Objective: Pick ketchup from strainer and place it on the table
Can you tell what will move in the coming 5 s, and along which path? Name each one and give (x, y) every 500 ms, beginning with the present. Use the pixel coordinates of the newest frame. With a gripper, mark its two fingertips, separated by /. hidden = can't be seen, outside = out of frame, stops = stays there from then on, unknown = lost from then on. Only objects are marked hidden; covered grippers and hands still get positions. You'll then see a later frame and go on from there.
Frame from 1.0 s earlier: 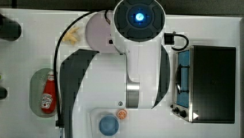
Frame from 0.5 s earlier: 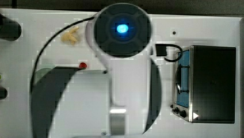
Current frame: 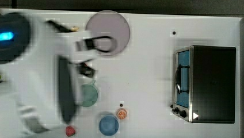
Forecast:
red ketchup bottle: hidden (49, 94) (49, 94) (49, 94) (49, 94) (49, 94) (48, 93) (39, 85) (31, 64) hidden hidden
gripper: (88, 71)/(65, 59) (37, 93)/(14, 92) (34, 100)/(14, 100) (47, 100)/(28, 99) (54, 101)/(38, 100) (55, 100)/(41, 98) (54, 100)/(42, 99) (40, 93)/(25, 90) (42, 71)/(27, 67) (106, 52)/(93, 46) (160, 66)/(148, 59)

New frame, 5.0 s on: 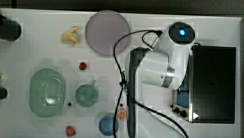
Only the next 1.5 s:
gripper: (161, 68)/(149, 61) (148, 82)/(138, 76) (136, 83)/(121, 77) (139, 64)/(122, 57)

